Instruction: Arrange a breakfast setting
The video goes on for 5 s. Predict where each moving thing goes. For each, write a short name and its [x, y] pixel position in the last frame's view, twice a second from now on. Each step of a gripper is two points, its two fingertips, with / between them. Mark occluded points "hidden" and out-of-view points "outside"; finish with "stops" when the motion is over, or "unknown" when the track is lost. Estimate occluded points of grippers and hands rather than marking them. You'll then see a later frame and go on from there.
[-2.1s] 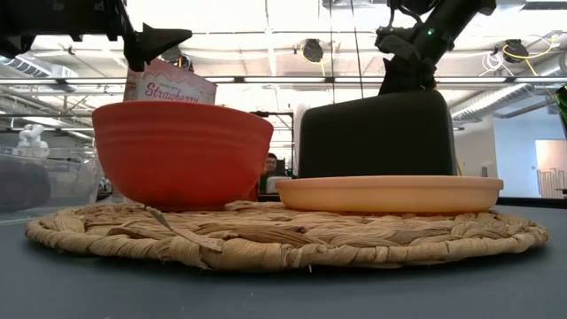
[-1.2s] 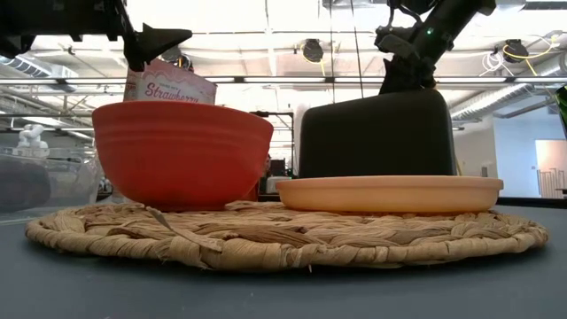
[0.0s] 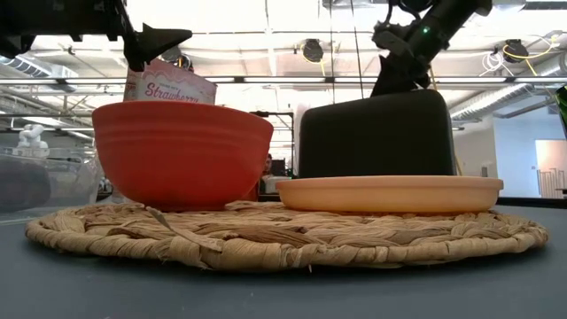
brown bagel half: hidden hidden hidden [378, 106] [379, 82] [373, 43] [365, 42] [370, 52] [381, 100] [388, 135] [390, 148]
robot's right gripper: [370, 97]/[374, 99] [374, 99]/[376, 100] [374, 99]/[375, 100] [369, 92]/[371, 93] [378, 59]/[379, 61] [375, 19]/[375, 21] [364, 17]/[364, 21] [362, 24]/[361, 29] [368, 62]/[367, 67] [368, 105]/[367, 109] [368, 114]/[367, 118]

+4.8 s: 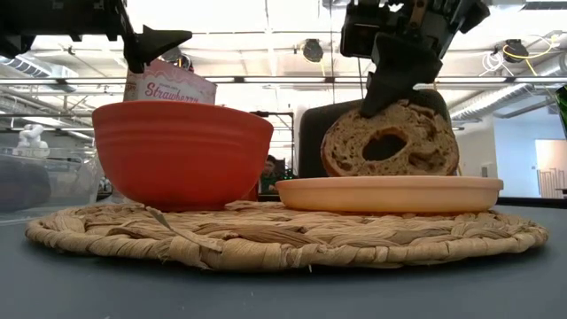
brown bagel half: [390, 148] [390, 148] [392, 153] [399, 183] stops
robot's left gripper: [192, 33]/outside [192, 33]/outside [192, 33]/outside [192, 32]/outside [197, 20]/outside [80, 67]/[106, 13] [22, 95]/[64, 64] [15, 133]/[47, 129] [14, 150]/[40, 160] [9, 158]/[27, 177] [5, 167]/[21, 186]
robot's right gripper: [368, 114]/[367, 117] [368, 113]/[367, 118] [369, 111]/[366, 120] [359, 115]/[356, 127] [354, 102]/[346, 124] stops

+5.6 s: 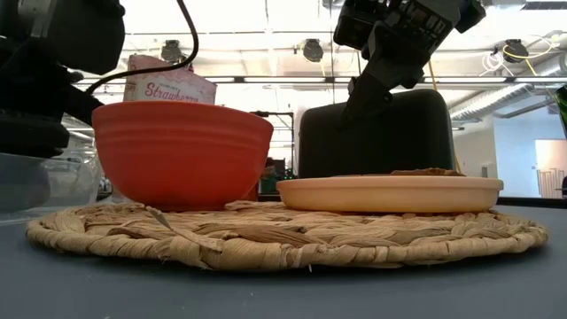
dark red plum: [18, 184] [18, 184] [20, 169] [61, 109] [111, 40] [146, 0] hidden [227, 0] [270, 0] [300, 3] [311, 1]
robot's left gripper: outside/[7, 205] outside/[1, 203] outside/[6, 187] [9, 133]/[20, 124] [118, 67]/[120, 19] [153, 25]/outside outside [229, 8]/outside [277, 16]/outside [295, 24]/outside [309, 23]/outside
robot's right gripper: [354, 105]/[343, 124] [354, 105]/[343, 124] [354, 105]/[343, 124] [348, 99]/[338, 119] [345, 95]/[334, 116] [309, 30]/[291, 64] outside outside outside outside outside/[290, 1]

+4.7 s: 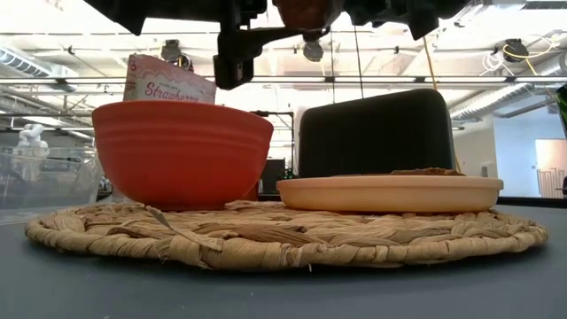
dark red plum: [307, 5] [311, 2] [310, 4] [310, 4] [310, 5] [311, 7] [312, 7] [318, 4] [309, 35] [304, 69] [302, 101]
robot's left gripper: [305, 23]/outside [308, 25]/outside [308, 27]/outside [308, 26]/outside [308, 27]/outside [308, 38]/outside [296, 57]/outside [247, 82]/outside [198, 104]/[201, 57] [206, 101]/[209, 61] [208, 99]/[211, 58]
robot's right gripper: outside outside outside/[293, 1] outside outside outside outside/[298, 1] outside/[302, 6] [321, 12]/[302, 29] [313, 42]/[309, 51] [303, 88]/[301, 92]

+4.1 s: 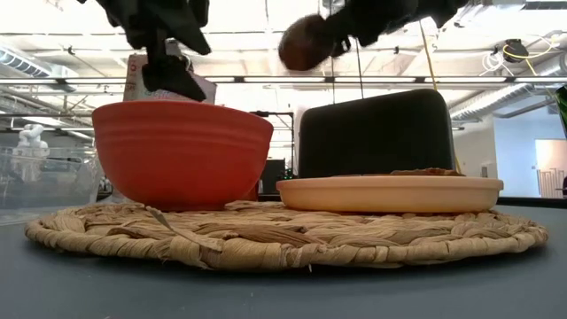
dark red plum: [307, 43] [304, 75] [301, 108] [299, 139] [295, 159] [292, 163] [289, 168] [289, 169] stops
robot's right gripper: [315, 28]/[301, 41] [310, 38]/[307, 47] [303, 100]/[301, 104] [302, 135]/[296, 135] [298, 159]/[292, 156] [296, 159]/[290, 156] [291, 166]/[285, 162] stops

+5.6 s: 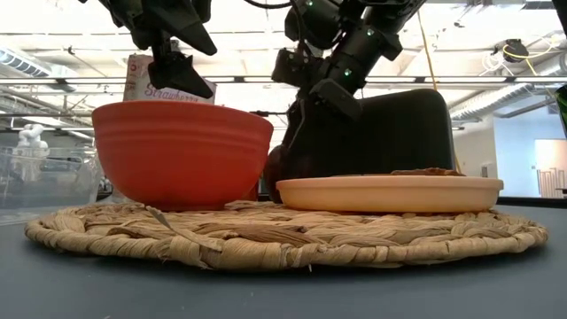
robot's right gripper: [292, 160]/[284, 155] [291, 111]/[285, 114] [310, 46]/[300, 60] [371, 14]/[356, 48] outside/[434, 29] outside/[529, 38] outside outside outside outside outside

